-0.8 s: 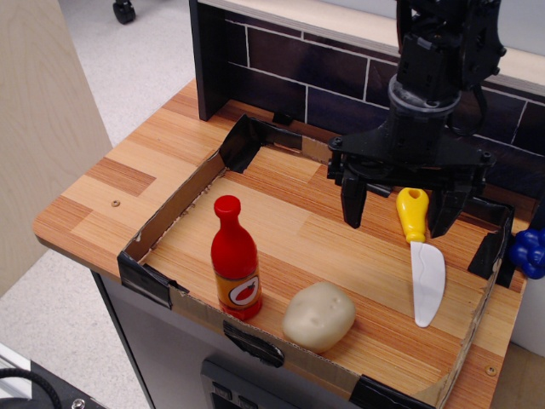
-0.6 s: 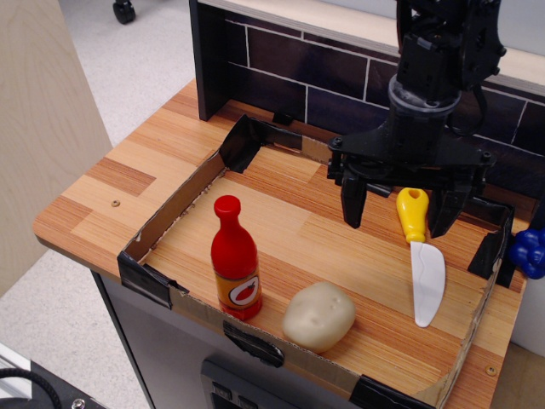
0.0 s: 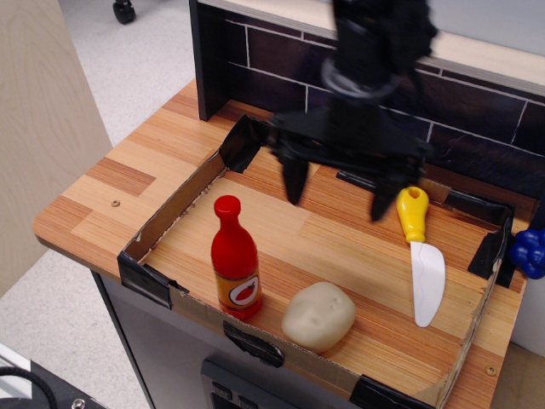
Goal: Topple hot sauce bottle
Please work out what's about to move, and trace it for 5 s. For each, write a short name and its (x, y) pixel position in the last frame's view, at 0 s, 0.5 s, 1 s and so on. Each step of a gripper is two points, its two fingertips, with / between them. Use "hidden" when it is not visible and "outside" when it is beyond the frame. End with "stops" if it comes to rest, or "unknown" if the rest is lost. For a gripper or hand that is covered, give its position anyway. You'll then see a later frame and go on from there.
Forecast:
red hot sauce bottle: (236, 261) (236, 261) (236, 261) (236, 261) (236, 261) (233, 257) (228, 250) (237, 251) (258, 255) (272, 256) (278, 257)
black robot gripper: (294, 203)/(376, 220) (232, 169)/(315, 188) (201, 181)/(283, 206) (182, 199)/(261, 226) (188, 218)/(253, 241) (198, 221)/(247, 235) (211, 207)/(247, 216) (232, 203)/(266, 211) (258, 210)/(290, 215) (261, 213)/(306, 218) (251, 213)/(316, 219)

